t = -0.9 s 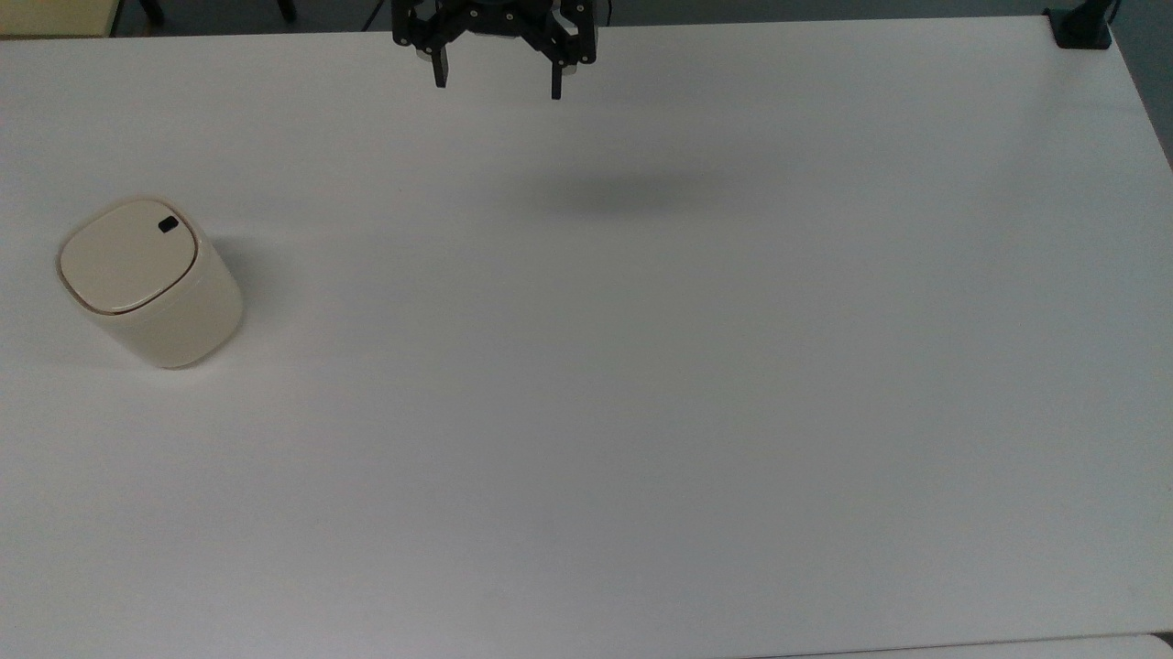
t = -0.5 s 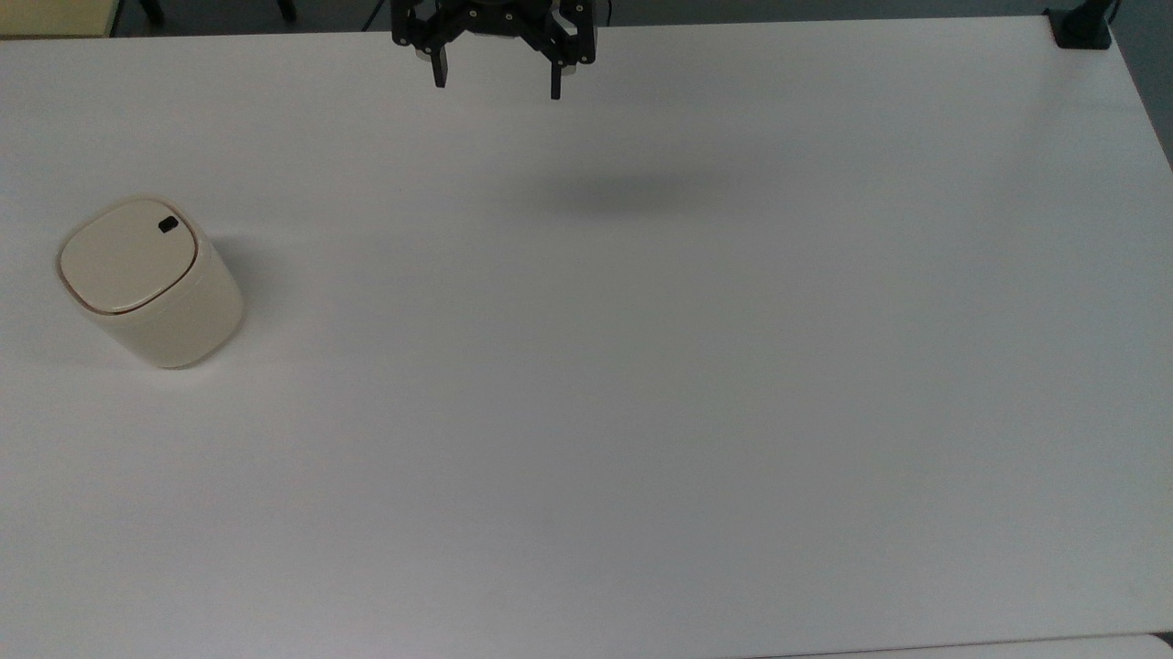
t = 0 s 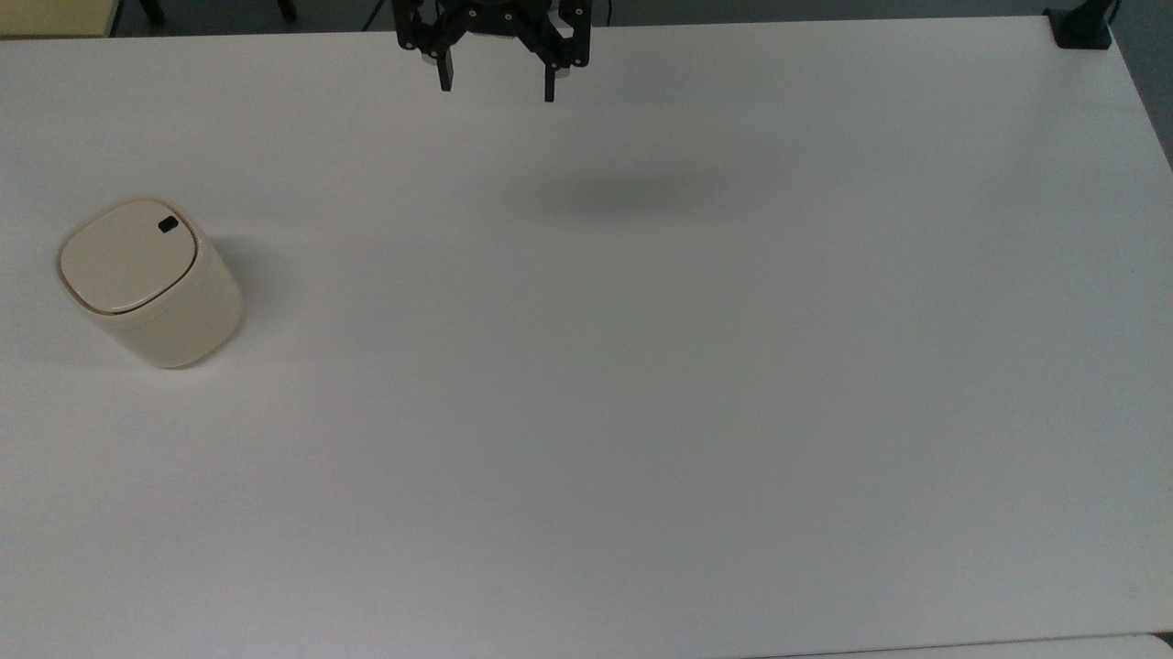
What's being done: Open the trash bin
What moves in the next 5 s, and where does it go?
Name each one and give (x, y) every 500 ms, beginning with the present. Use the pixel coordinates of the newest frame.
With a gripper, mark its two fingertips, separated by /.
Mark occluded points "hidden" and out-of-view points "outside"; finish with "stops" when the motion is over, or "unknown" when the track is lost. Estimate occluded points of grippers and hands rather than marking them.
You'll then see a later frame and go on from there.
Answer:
gripper: (451, 85)/(547, 94) (496, 98)/(503, 99) (497, 94)/(498, 94) (416, 88)/(417, 88) (241, 76)/(242, 77) (126, 146)/(127, 146) (141, 216)/(142, 217) (160, 238)/(160, 239) (152, 233)/(152, 234) (303, 196)/(304, 196) (453, 135)/(454, 136)

